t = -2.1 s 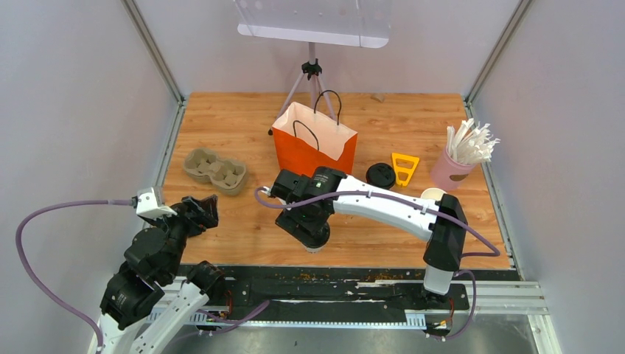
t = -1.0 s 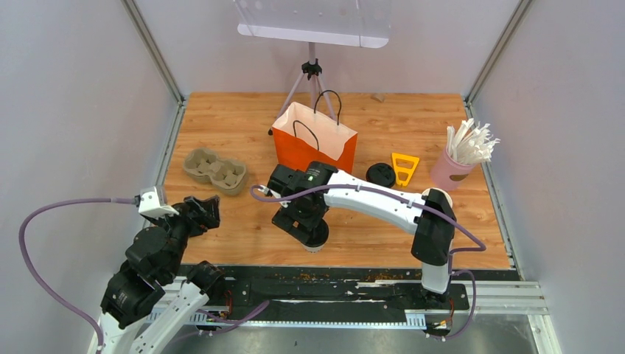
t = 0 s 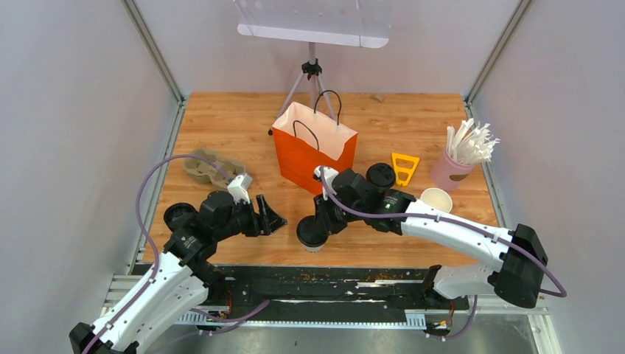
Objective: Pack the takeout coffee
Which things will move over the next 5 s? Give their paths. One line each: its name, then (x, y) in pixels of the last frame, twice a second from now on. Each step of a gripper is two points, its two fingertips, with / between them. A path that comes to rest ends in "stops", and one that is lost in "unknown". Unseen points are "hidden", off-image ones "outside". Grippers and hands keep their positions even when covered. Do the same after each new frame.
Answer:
robot's left gripper: (270, 221)/(285, 220) (282, 221)/(294, 220) (289, 226)/(297, 226) (292, 226)/(301, 225) (292, 228)/(300, 227) (291, 227)/(298, 227) (293, 228)/(298, 228) (288, 240)/(298, 236) (289, 239)/(299, 233) (292, 240)/(300, 235) (294, 240)/(300, 235)
robot's right gripper: (312, 230)/(314, 228) (312, 225)/(314, 224) (312, 229)/(315, 228) (312, 229)/(314, 227) (312, 229)/(314, 228) (312, 229)/(314, 228) (313, 230)/(315, 228) (312, 230)/(314, 229) (311, 230)/(314, 228) (308, 238)/(310, 237) (306, 241)/(308, 240)

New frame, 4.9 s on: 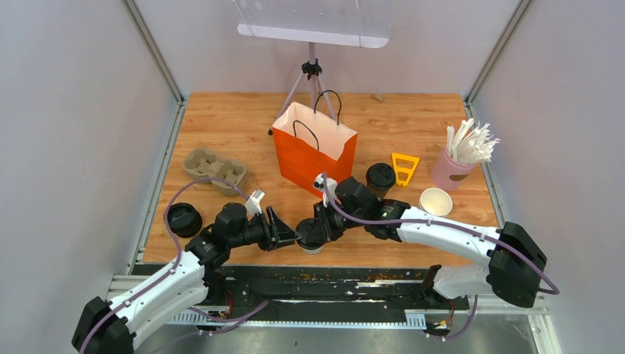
robot's left gripper: (294, 240)/(300, 235) (295, 237)/(302, 233) (296, 244)/(303, 237) (304, 249)/(309, 243) (304, 248)/(308, 244) (298, 246)/(305, 241) (289, 231)/(301, 229) (294, 229)/(302, 228) (262, 194)/(282, 194) (218, 202)/(245, 204) (213, 205)/(241, 206)
robot's right gripper: (306, 240)/(308, 239) (308, 241)/(309, 240) (310, 238)/(312, 237) (310, 238)/(312, 237) (311, 238)/(312, 237) (311, 237)/(313, 236) (314, 232)/(317, 230) (319, 235)/(322, 234) (312, 234)/(333, 221) (306, 239)/(330, 221) (302, 243)/(326, 224)

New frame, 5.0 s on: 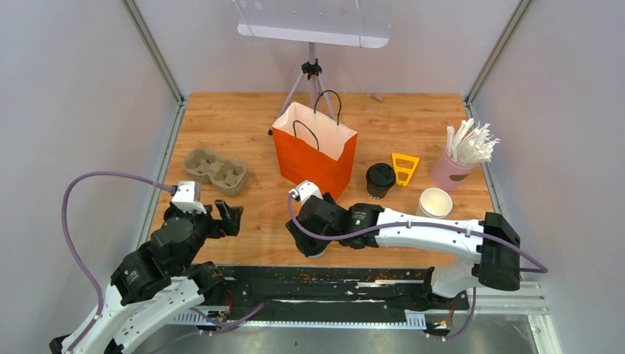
white coffee cup with black lid: (314, 239) (316, 241) (317, 241) (321, 240) (343, 232) (376, 219) (385, 215) stops
robot's left gripper: (213, 205)/(241, 206) (212, 205)/(240, 206) (211, 205)/(239, 206) (210, 205)/(238, 205) (210, 205)/(238, 205) (209, 205)/(237, 205) (201, 199)/(233, 195) (193, 178)/(220, 164) (204, 165)/(217, 151) (207, 168)/(218, 156) (208, 169)/(218, 159)
robot's right gripper: (301, 243)/(325, 224) (299, 244)/(323, 224) (302, 245)/(325, 226) (305, 243)/(324, 226) (331, 232)/(352, 219) (373, 209)/(398, 204) (369, 205)/(400, 198) (372, 192)/(402, 183) (366, 199)/(392, 188) stops

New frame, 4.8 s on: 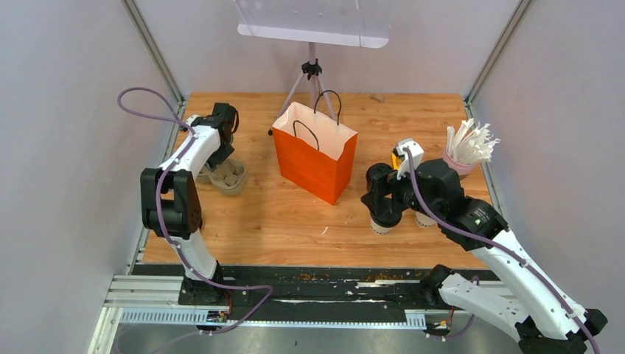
orange paper bag: (313, 153) (313, 153) (313, 153) (313, 153) (313, 153) (313, 153) (314, 153) (312, 159) (308, 172) (293, 205) (292, 207)
cardboard cup carrier: (215, 170) (215, 170) (215, 170) (216, 171) (213, 166) (210, 162) (208, 155) (212, 146) (220, 137) (248, 133) (258, 140)
robot's left gripper: (209, 169)/(219, 159) (209, 169)/(217, 162) (209, 170)/(216, 163) (210, 170)/(215, 165) (200, 164)/(206, 159) (197, 158)/(204, 154) (204, 155)/(212, 152) (210, 148)/(218, 145) (218, 138)/(227, 138) (245, 132)/(253, 135) (252, 136)/(259, 141)
robot's right gripper: (362, 198)/(388, 186) (361, 199)/(387, 187) (361, 199)/(387, 187) (361, 199)/(387, 187) (352, 182)/(380, 179) (340, 137)/(366, 144) (344, 143)/(361, 147) (347, 149)/(348, 149) (343, 158)/(344, 158) (325, 175)/(328, 173) (325, 162)/(341, 151)

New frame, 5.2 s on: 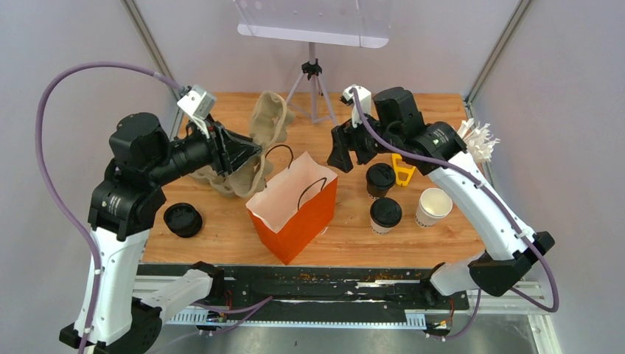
cardboard cup carrier: (262, 144) (273, 153) (285, 160) (289, 170) (292, 172) (291, 178) (292, 182) (290, 182) (290, 186) (286, 190) (284, 193)
robot's left gripper: (254, 142)/(260, 147) (262, 150)/(266, 155) (279, 159)/(284, 163) (285, 168)/(291, 173) (289, 169)/(295, 174) (288, 175)/(295, 180) (290, 178)/(296, 182) (288, 179)/(294, 184) (289, 185)/(294, 191) (285, 187)/(290, 193) (282, 191)/(287, 197)
robot's right gripper: (330, 160)/(348, 147) (349, 201)/(355, 165) (331, 200)/(331, 163) (314, 208)/(312, 179) (318, 194)/(318, 192) (319, 199)/(319, 197) (322, 208)/(322, 207) (324, 213)/(324, 211) stops

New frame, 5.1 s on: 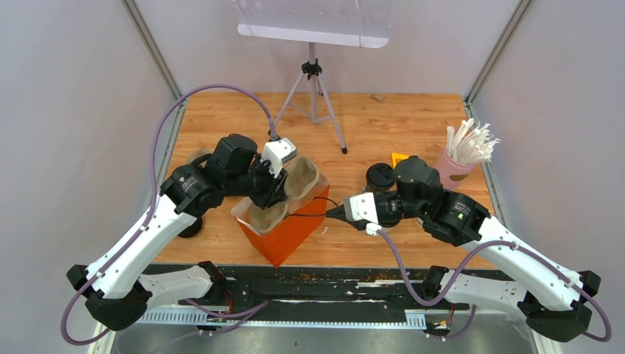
orange paper bag: (281, 212) (280, 212) (277, 211) (274, 210) (272, 210) (269, 210) stops
cardboard cup carrier: (283, 194) (282, 195) (278, 196) (275, 198) (273, 198) (270, 199) (270, 203) (270, 209) stops
robot's left gripper: (281, 192)/(286, 198) (280, 192)/(285, 198) (278, 193)/(283, 199) (274, 193)/(279, 199) (271, 193)/(276, 198) (268, 193)/(274, 199) (263, 195)/(269, 201) (264, 185)/(276, 196) (260, 168)/(285, 186) (221, 163)/(254, 171) (212, 199)/(237, 201)
robot's right gripper: (326, 214)/(325, 213) (323, 210)/(323, 198) (321, 182)/(328, 168) (314, 175)/(320, 169) (311, 171)/(314, 168) (308, 170)/(309, 169) (309, 169)/(311, 167) (316, 166)/(320, 162) (313, 171)/(329, 156) (301, 165)/(319, 149) (286, 163)/(299, 151)

